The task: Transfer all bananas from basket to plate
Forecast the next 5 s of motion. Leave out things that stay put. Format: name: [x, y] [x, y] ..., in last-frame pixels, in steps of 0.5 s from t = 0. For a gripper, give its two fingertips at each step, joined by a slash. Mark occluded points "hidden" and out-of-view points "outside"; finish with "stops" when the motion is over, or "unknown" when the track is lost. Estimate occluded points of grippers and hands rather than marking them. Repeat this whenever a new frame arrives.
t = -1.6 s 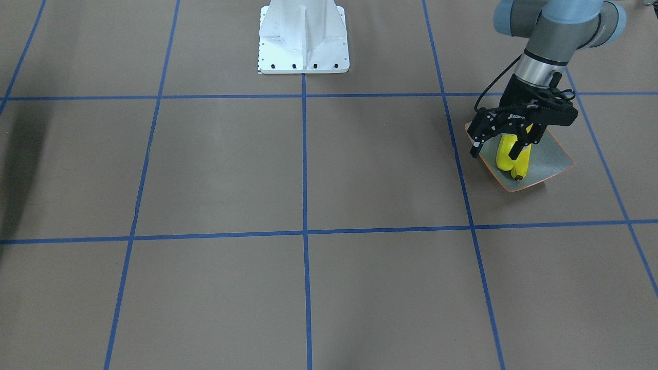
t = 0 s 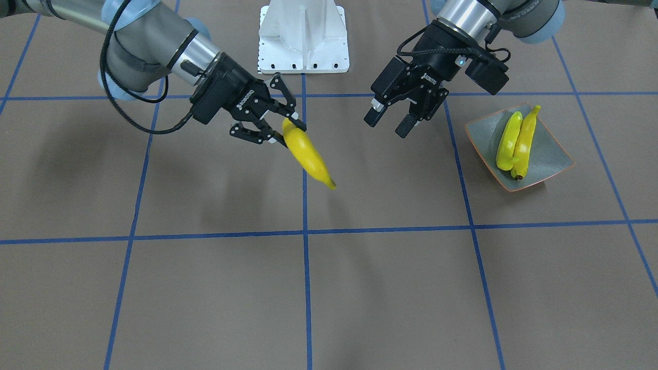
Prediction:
yellow banana: [307, 153] [334, 132] [361, 110] [361, 110] [369, 109] [423, 123] [495, 142] [500, 149] [505, 156] stops
robot's left gripper: [399, 134]/[371, 123] [383, 125]/[355, 112] [371, 115]/[343, 101] [356, 114]/[342, 107] [359, 113]/[346, 106] [417, 131]/[406, 128] [489, 145]/[476, 145] [521, 153]/[505, 154] [513, 153]/[496, 154] [516, 152]/[486, 152] [514, 150]/[477, 149]
robot's right gripper: [305, 129]/[292, 144] [346, 94]/[333, 111] [355, 85]/[342, 102] [355, 83]/[342, 101] [351, 73]/[323, 111] [286, 136]/[249, 164] [185, 178]/[143, 199] [84, 193]/[36, 214] [67, 198]/[19, 218] [67, 201]/[18, 221] [43, 201]/outside

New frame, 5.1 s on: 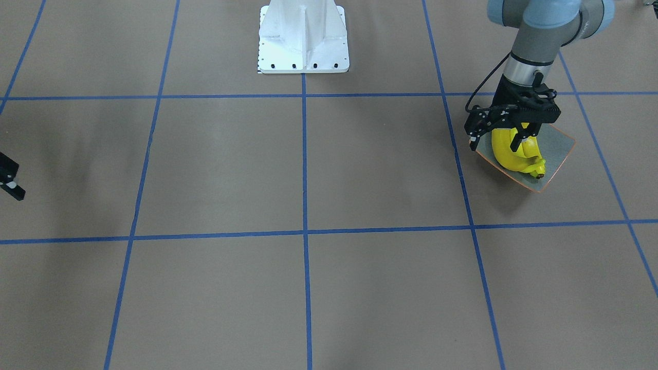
large curved yellow banana: hidden hidden hidden hidden hidden hidden hidden hidden hidden [20, 221] [64, 211]
robot's left gripper: [511, 150]/[474, 149] [506, 151]/[468, 149] [504, 150]/[467, 148] [503, 150]/[466, 147] [503, 150]/[465, 147] [503, 150]/[465, 147] [503, 150]/[465, 147] [502, 150]/[464, 146] [498, 149]/[461, 146] [472, 150]/[435, 146] [430, 141]/[394, 134]
robot's right gripper: [22, 199]/outside outside outside outside outside outside outside outside outside outside [108, 203]/[90, 209]

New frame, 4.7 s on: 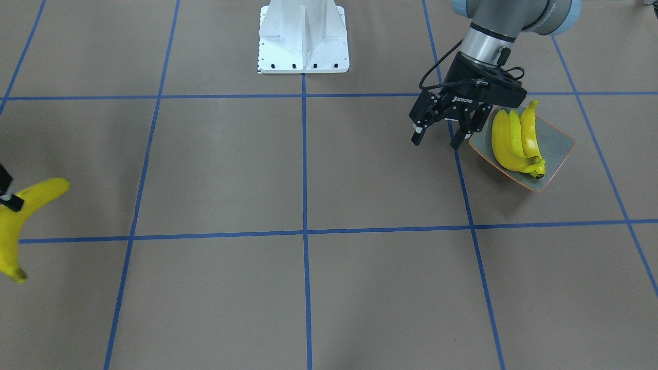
large curved yellow banana: [20, 221] [94, 204] [168, 187] [242, 170] [273, 150] [292, 131] [312, 111] [327, 109] [342, 112] [399, 124] [457, 136]
robot's left gripper: [453, 148]/[418, 143] [412, 134]/[376, 122] [362, 109]/[330, 83] [337, 95]/[307, 63] [332, 93]/[302, 60] [329, 92]/[300, 60] [312, 81]/[300, 66] [310, 77]/[298, 63] [341, 94]/[329, 83] [402, 112]/[390, 105] [455, 117]/[442, 111]
robot's right gripper: [17, 208]/outside [154, 193]/[137, 199] [227, 163]/[211, 172] [271, 135]/[254, 145] [298, 109]/[282, 119] [310, 91]/[295, 102] [316, 88]/[301, 100] [320, 84]/[294, 105] [277, 111]/[239, 136] [181, 173]/[139, 186] [145, 188]/[101, 200]

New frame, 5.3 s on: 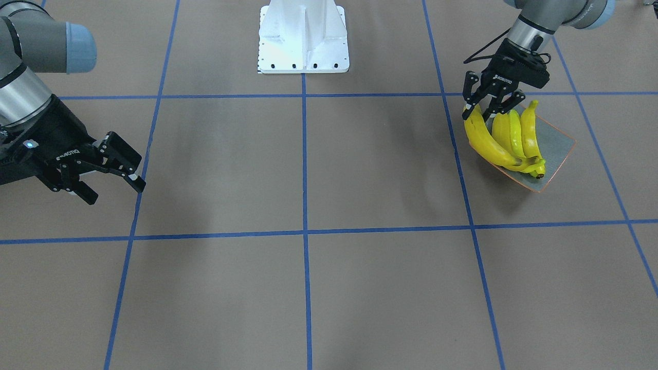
large curved yellow banana: [488, 143] [499, 146] stops
robot's left gripper: [478, 124]/[464, 119] [499, 131]/[484, 127] [506, 132]/[484, 126] [519, 126]/[483, 115] [607, 122]/[564, 113] outside/[657, 107] outside outside outside stops
robot's right gripper: [142, 189]/[98, 201] [140, 190]/[96, 201] [139, 191]/[95, 202] [126, 193]/[81, 203] [61, 198]/[12, 208] outside outside outside outside outside outside

